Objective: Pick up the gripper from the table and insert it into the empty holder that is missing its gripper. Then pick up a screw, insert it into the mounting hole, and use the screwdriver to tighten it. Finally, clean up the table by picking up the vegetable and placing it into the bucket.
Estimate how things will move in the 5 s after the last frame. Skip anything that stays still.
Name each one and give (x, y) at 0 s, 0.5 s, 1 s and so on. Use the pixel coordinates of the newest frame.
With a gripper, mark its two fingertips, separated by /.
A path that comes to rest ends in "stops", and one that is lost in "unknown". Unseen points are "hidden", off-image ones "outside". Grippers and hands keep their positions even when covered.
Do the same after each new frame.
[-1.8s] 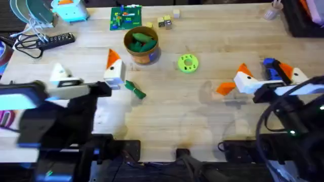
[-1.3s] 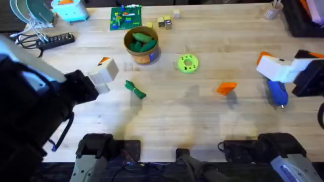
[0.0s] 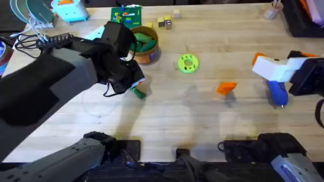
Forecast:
left gripper: (116, 67)/(143, 81) (126, 50)/(163, 69) (136, 33)/(184, 57) (141, 26)/(194, 53) (136, 43)/(186, 75) (138, 65)/(181, 94) (140, 67)/(181, 96) (142, 69)/(182, 98) (146, 73)/(183, 102) (152, 77)/(186, 109) (153, 78)/(187, 111)
right gripper: (256, 53)/(292, 52) (256, 53)/(292, 52) (256, 53)/(292, 52) (256, 53)/(292, 52) (256, 53)/(292, 52) (256, 53)/(292, 52) (256, 53)/(292, 52) (256, 53)/(292, 52) (255, 54)/(290, 53) (243, 71)/(272, 65) (224, 90)/(243, 77)

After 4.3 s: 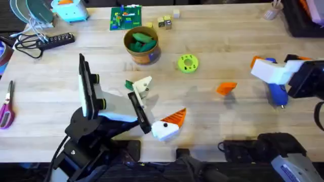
orange gripper finger: (226, 88) (226, 88) (220, 81) (213, 74) (207, 66) (190, 75) (173, 83) (163, 85) (158, 83) (153, 84) (152, 84)
left gripper: (151, 76)/(186, 108) (153, 78)/(187, 111) (153, 78)/(187, 111) (153, 78)/(187, 111) (153, 78)/(187, 111) (153, 78)/(187, 111) (153, 78)/(187, 111) (152, 77)/(186, 109) (150, 76)/(185, 106) (148, 75)/(184, 103) (147, 75)/(183, 102)
right gripper: (254, 56)/(288, 55) (226, 93)/(248, 79) (220, 85)/(236, 74) (214, 77)/(223, 69) (209, 69)/(211, 64) (195, 79)/(195, 72) (181, 88)/(179, 80) (172, 91)/(169, 82) (167, 89)/(164, 81) (158, 90)/(155, 82) (155, 88)/(152, 81)

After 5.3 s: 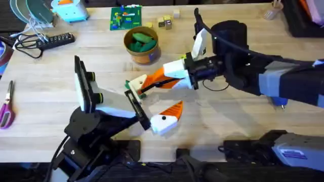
orange gripper finger: (151, 83) (154, 86) (156, 87) (156, 87) (156, 87) (156, 87) (154, 86) (154, 86) (156, 87) stops
left gripper: (146, 74)/(182, 101) (150, 76)/(185, 107) (171, 83)/(186, 109) (171, 84)/(186, 110) (171, 84)/(187, 110) (171, 84)/(187, 110) (170, 82)/(185, 107) (169, 81)/(185, 106) (171, 84)/(186, 109) stops
right gripper: (154, 87)/(151, 80) (153, 92)/(149, 83) (161, 89)/(149, 75) (163, 89)/(153, 78) (165, 88)/(158, 80) (166, 88)/(161, 82) (164, 88)/(158, 82) (161, 88)/(155, 82) (159, 92)/(151, 84) (163, 90)/(154, 80) (169, 85)/(168, 74)

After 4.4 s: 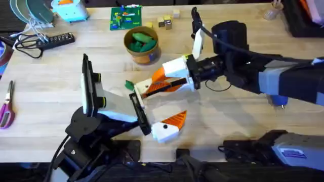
right gripper: (162, 92)/(151, 81) (168, 86)/(166, 75) (173, 81)/(180, 70) (176, 79)/(184, 68) (181, 72)/(187, 61) (182, 69)/(187, 60) (185, 64)/(187, 61) (186, 64)/(188, 60) (185, 64)/(190, 58) (180, 67)/(189, 58) (178, 66)/(188, 58)

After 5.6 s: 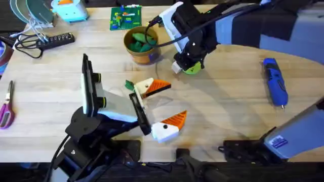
right gripper: (181, 65)/(188, 58) (184, 62)/(186, 60) (185, 59)/(187, 57) (183, 59)/(185, 57) (167, 70)/(169, 68) (147, 84)/(149, 82) (146, 85)/(148, 83) (152, 85)/(159, 79) (163, 83)/(178, 71) (173, 81)/(196, 62) (192, 103)/(211, 77)

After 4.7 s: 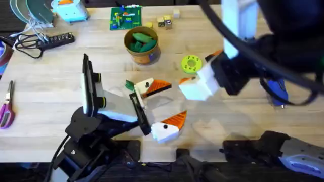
orange gripper finger: (156, 87) (156, 87) (157, 88) (160, 93) (163, 97) stops
small black screw: (147, 85) (147, 85) (147, 86) (150, 92) (152, 97) stops
blue electric screwdriver: (276, 82) (276, 82) (276, 82) (276, 82) (276, 82) (276, 82) (276, 82) (276, 82) (276, 82) (277, 80) (280, 68)
left gripper: (171, 85)/(187, 110) (171, 85)/(187, 110) (172, 86)/(185, 108) (175, 90)/(182, 103) (177, 94)/(179, 98) stops
right gripper: (180, 81)/(206, 58) (200, 118)/(214, 89) (198, 131)/(206, 93) (221, 94)/(243, 71) (243, 57)/(280, 49) (255, 55)/(285, 49) (264, 64)/(284, 57) (267, 74)/(289, 67) (260, 76)/(281, 70) (264, 73)/(281, 69) (270, 58)/(288, 56)

